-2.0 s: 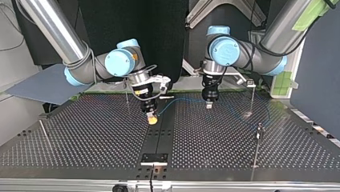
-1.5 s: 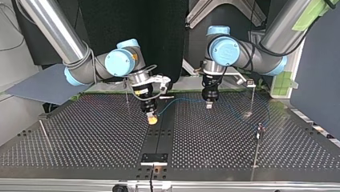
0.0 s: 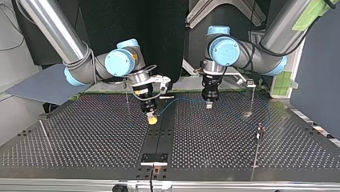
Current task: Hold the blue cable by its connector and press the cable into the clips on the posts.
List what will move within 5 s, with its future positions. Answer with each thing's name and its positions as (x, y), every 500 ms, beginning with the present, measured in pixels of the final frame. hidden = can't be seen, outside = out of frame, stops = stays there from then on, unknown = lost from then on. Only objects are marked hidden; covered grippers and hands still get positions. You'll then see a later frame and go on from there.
robot's right gripper: (154, 117) (154, 117) (154, 117) (154, 117) (154, 117) (154, 117) (154, 117) (154, 117) (160, 112) (161, 110) (154, 117)

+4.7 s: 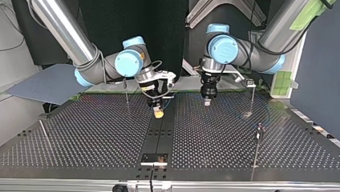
blue cable: (230, 107) (228, 107) (227, 106) (225, 104) (222, 103) (219, 103) (216, 103) (213, 103) (212, 102) (210, 100) (208, 99)
robot's left gripper: (207, 104) (205, 109) (203, 105) (194, 97) (189, 91) (182, 86) (174, 82) (167, 79) (164, 74) (162, 68) (156, 64)
robot's right gripper: (160, 111) (153, 119) (147, 111) (148, 100) (146, 90) (142, 84) (140, 77) (136, 73) (126, 72) (114, 74) (108, 77)

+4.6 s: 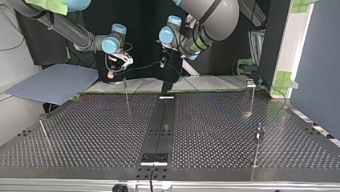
blue cable: (210, 100) (207, 99) (206, 97) (215, 91) (218, 91) (224, 88) (224, 87) (223, 88) (214, 91) stops
robot's left gripper: (162, 66) (155, 65) (150, 66) (148, 66) (137, 71) (141, 78) (143, 76) (139, 77) (141, 79) (144, 79) (140, 83)
robot's right gripper: (113, 74) (107, 78) (106, 75) (102, 80) (101, 81) (103, 81) (100, 84) (99, 84) (87, 82) (88, 83) (89, 84)

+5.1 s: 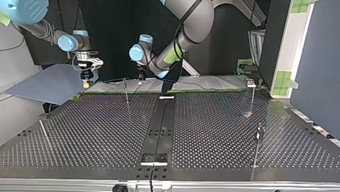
blue cable: (216, 92) (215, 93) (214, 92) (214, 92) (213, 93) (214, 94) (212, 97) (209, 100) (207, 101) (211, 97) (215, 92)
robot's left gripper: (140, 83) (139, 88) (139, 87) (139, 87) (140, 87) (139, 89) (143, 95) (148, 98) (149, 97) (146, 92) (142, 87)
robot's right gripper: (89, 84) (87, 86) (86, 88) (84, 90) (87, 88) (89, 88) (84, 90) (86, 95) (87, 95) (88, 95) (90, 95)

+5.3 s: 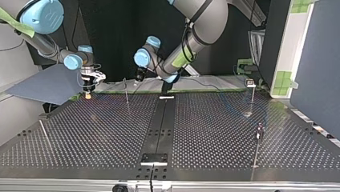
robot's left gripper: (137, 83) (139, 68) (131, 70) (127, 73) (127, 73) (127, 73) (131, 71) (133, 71) (133, 71) (133, 71) (134, 76)

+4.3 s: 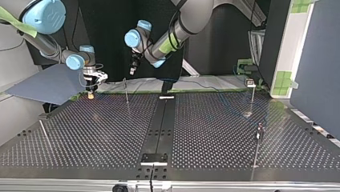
robot's left gripper: (133, 71) (133, 74) (135, 78) (135, 73) (139, 68) (141, 63) stops
robot's right gripper: (94, 95) (94, 95) (95, 94) (98, 96) (98, 101) (93, 107) stops

